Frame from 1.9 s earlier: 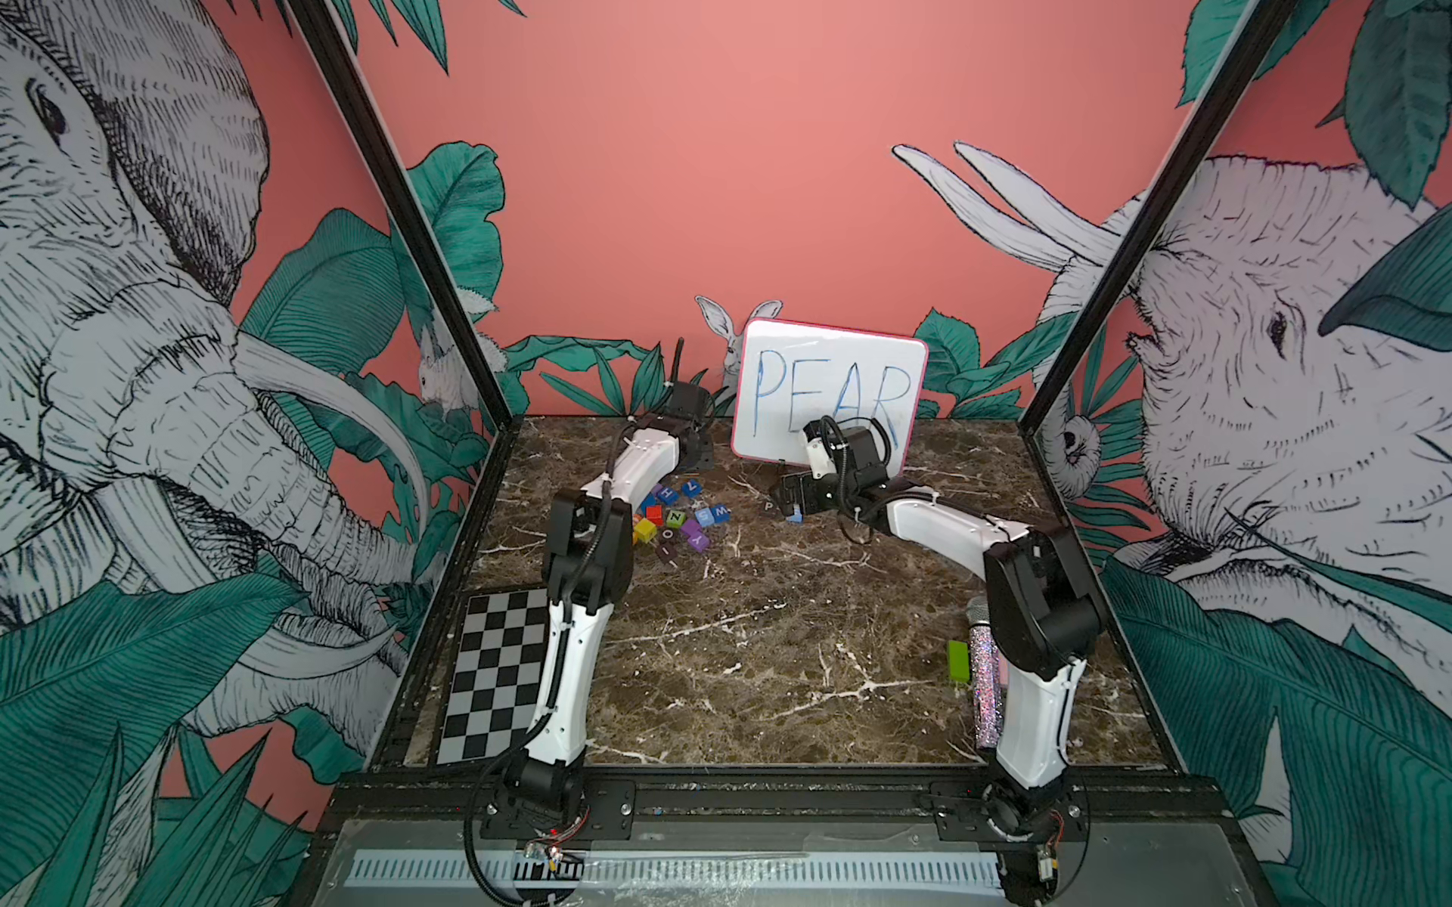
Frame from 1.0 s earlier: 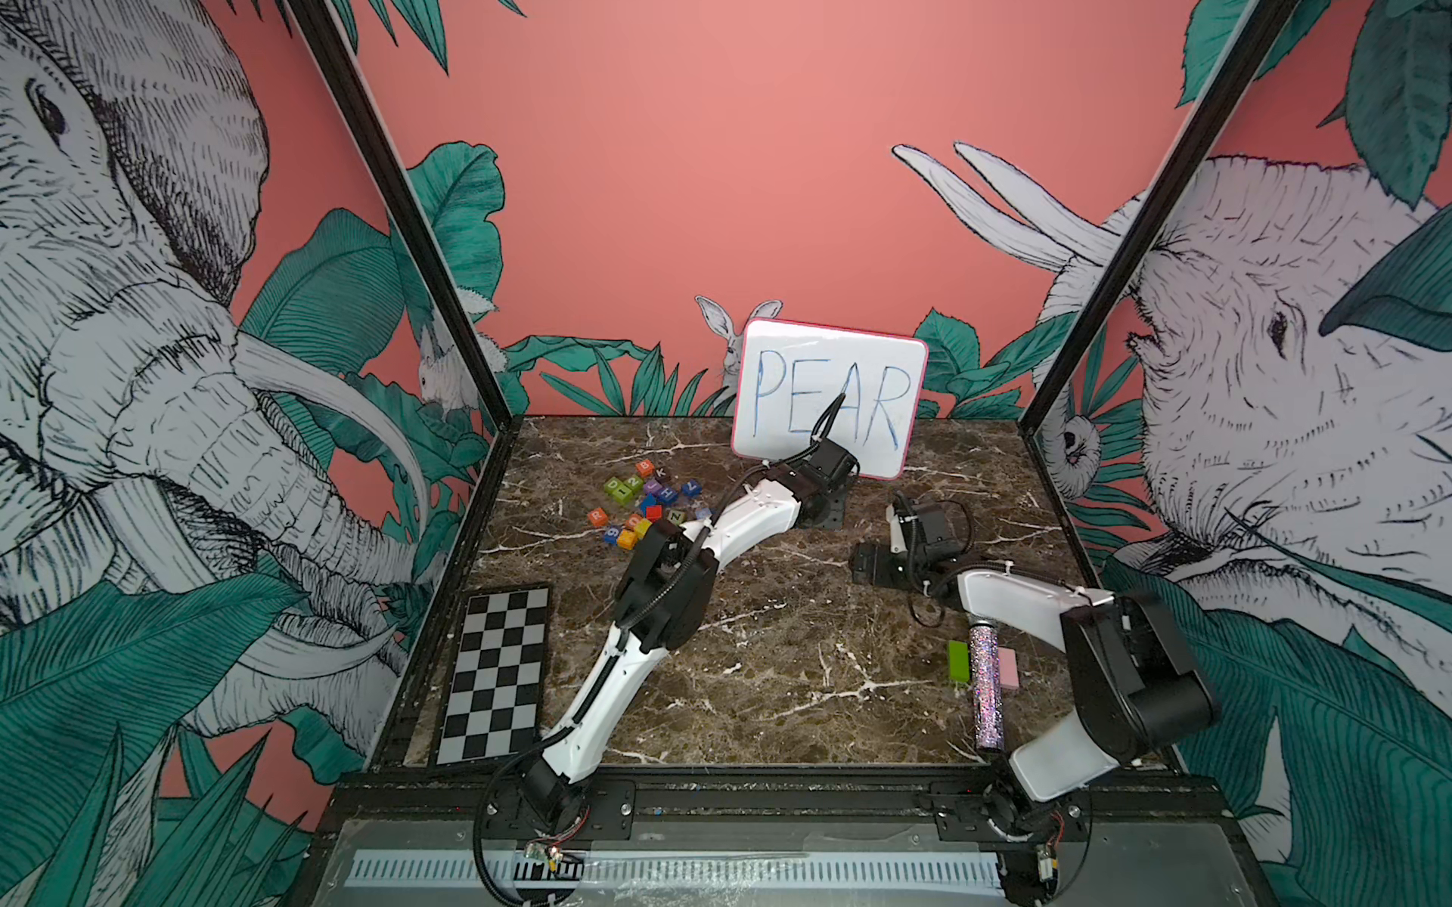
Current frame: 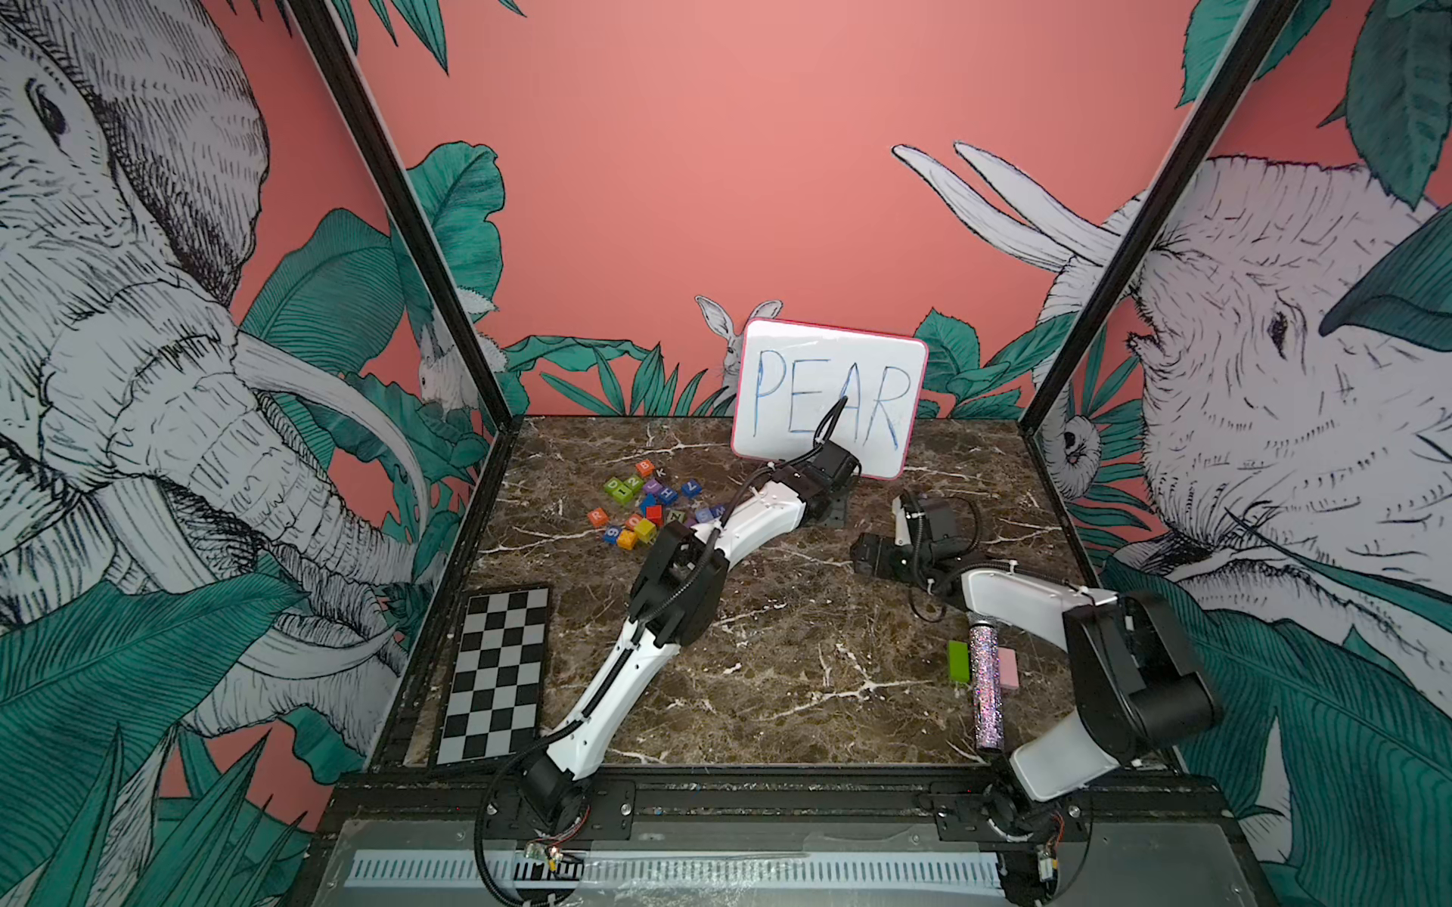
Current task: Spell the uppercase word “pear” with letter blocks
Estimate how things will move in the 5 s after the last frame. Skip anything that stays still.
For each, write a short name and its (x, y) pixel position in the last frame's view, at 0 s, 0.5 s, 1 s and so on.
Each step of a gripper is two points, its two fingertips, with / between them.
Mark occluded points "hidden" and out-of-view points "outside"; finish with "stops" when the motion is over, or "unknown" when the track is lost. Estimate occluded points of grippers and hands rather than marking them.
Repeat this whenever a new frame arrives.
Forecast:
left gripper: (814, 515)/(833, 519) (812, 515)/(830, 522) (812, 515)/(831, 522) (808, 515)/(835, 522) (810, 508)/(837, 515) (796, 485)/(824, 490) (723, 499)/(750, 501) (636, 519)/(664, 521) (591, 520)/(618, 523) stops
right gripper: (851, 562)/(858, 540) (849, 560)/(858, 537) (849, 560)/(858, 537) (851, 560)/(860, 537) (851, 560)/(860, 537) (839, 546)/(851, 526) (805, 533)/(812, 510) (757, 516)/(762, 495) (733, 508)/(737, 488) stops

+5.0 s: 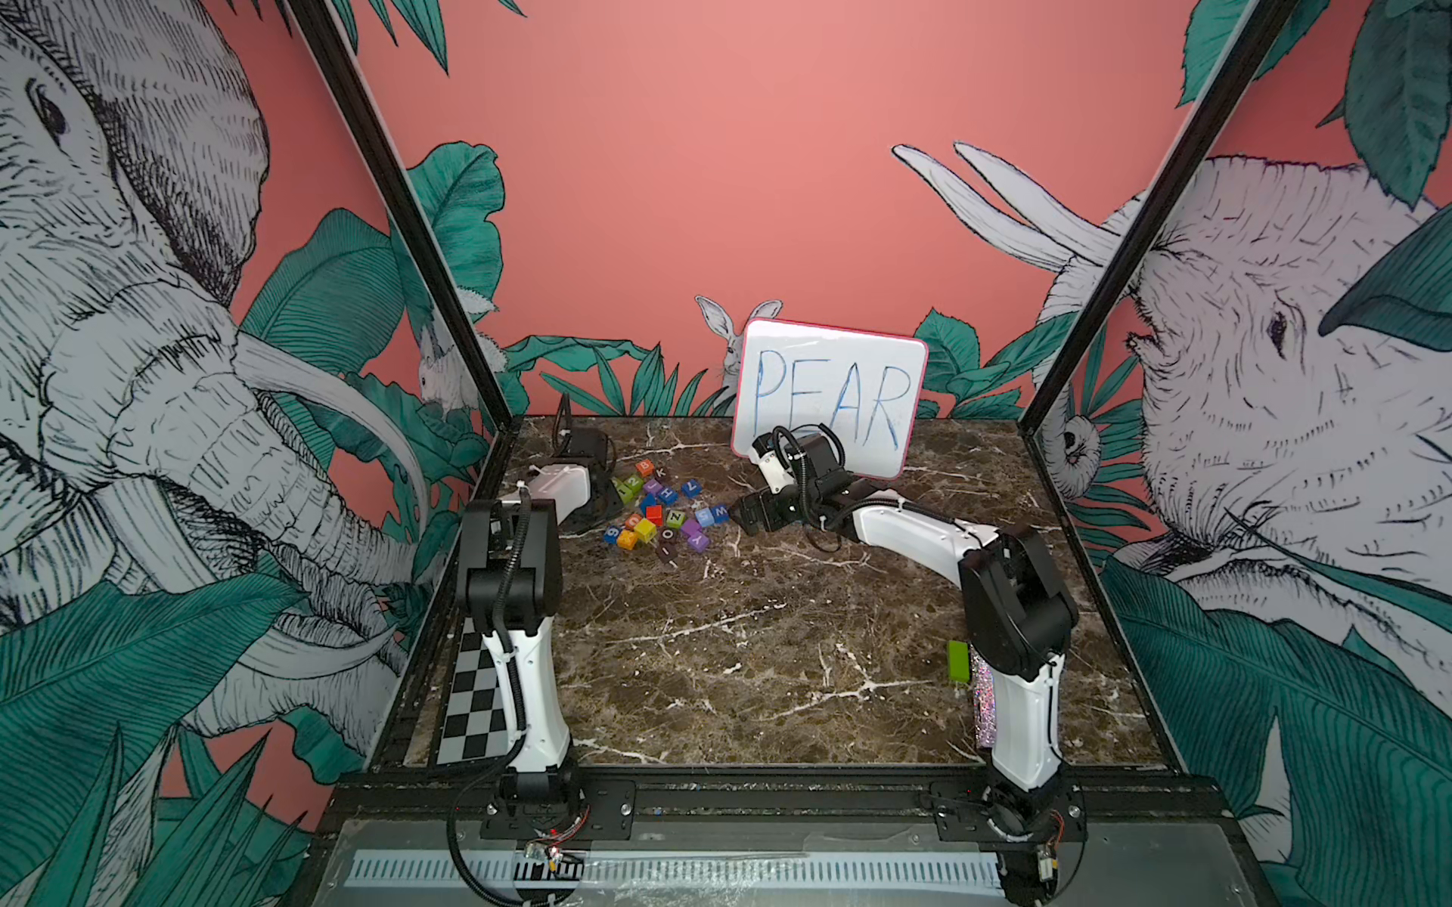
left gripper: (583, 517)/(610, 517) (583, 517)/(610, 517) (583, 517)/(610, 517) (589, 517)/(606, 517) (600, 513)/(616, 513) (611, 510)/(627, 510) (613, 509)/(628, 509) (625, 505)/(641, 507) (680, 500)/(696, 502) (778, 508)/(794, 512) (837, 522)/(853, 527)
right gripper: (733, 519)/(737, 499) (740, 528)/(744, 508) (778, 546)/(778, 526) (788, 552)/(786, 532) (793, 555)/(791, 535) (796, 554)/(794, 533) (792, 540)/(791, 519) (797, 537)/(797, 516) (830, 539)/(832, 518) (872, 546)/(878, 524) (889, 557)/(899, 534)

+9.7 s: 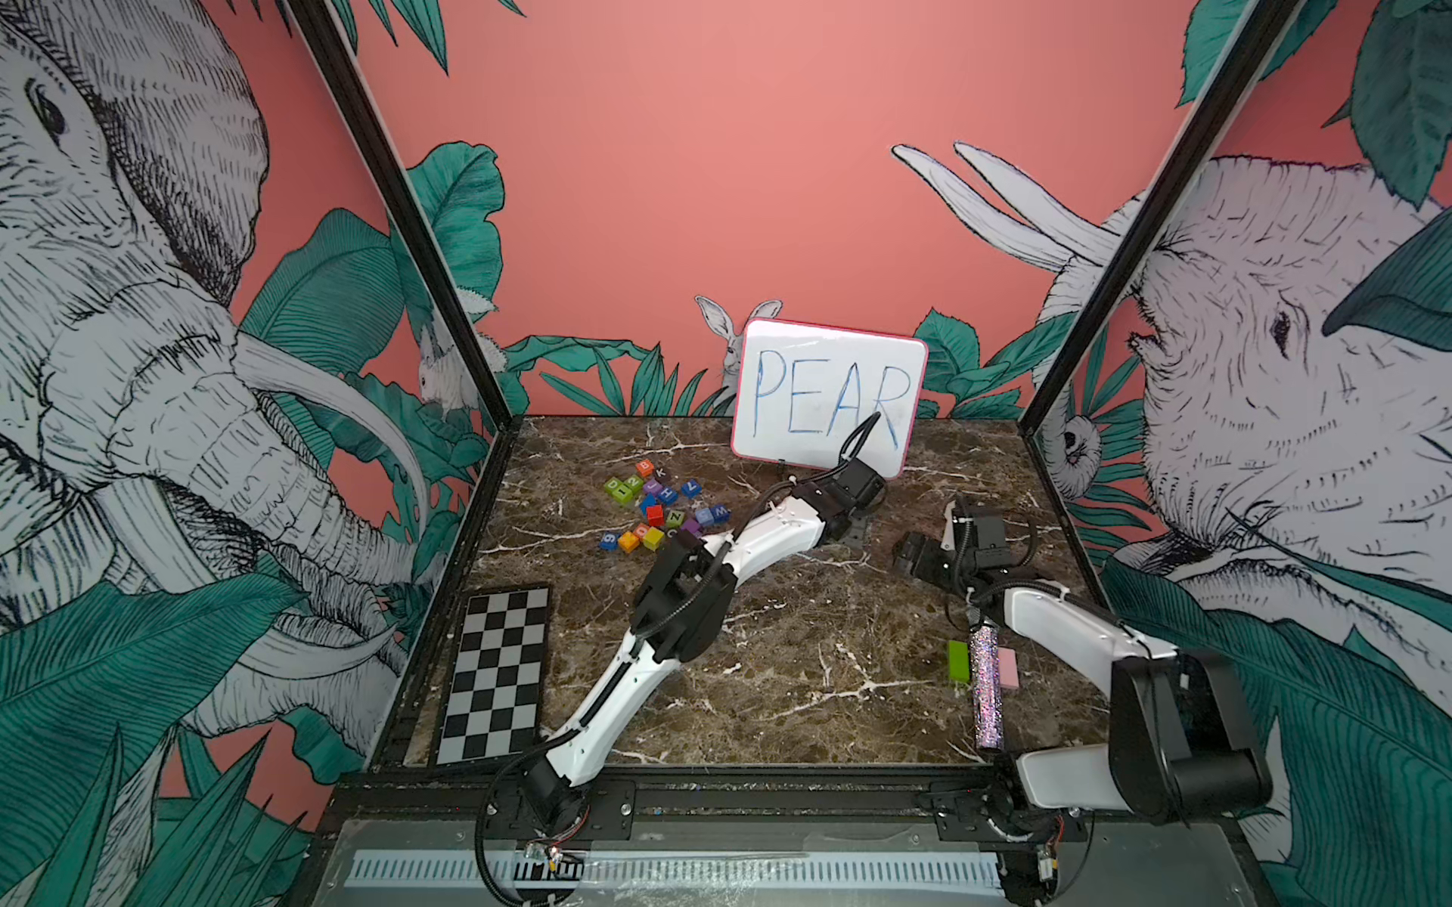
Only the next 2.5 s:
left gripper: (837, 524)/(864, 533) (765, 547)/(781, 566) (704, 564)/(713, 587) (650, 561)/(669, 574) (616, 561)/(640, 568) (617, 562)/(640, 569)
right gripper: (894, 562)/(905, 540) (910, 574)/(917, 551) (923, 583)/(928, 561) stops

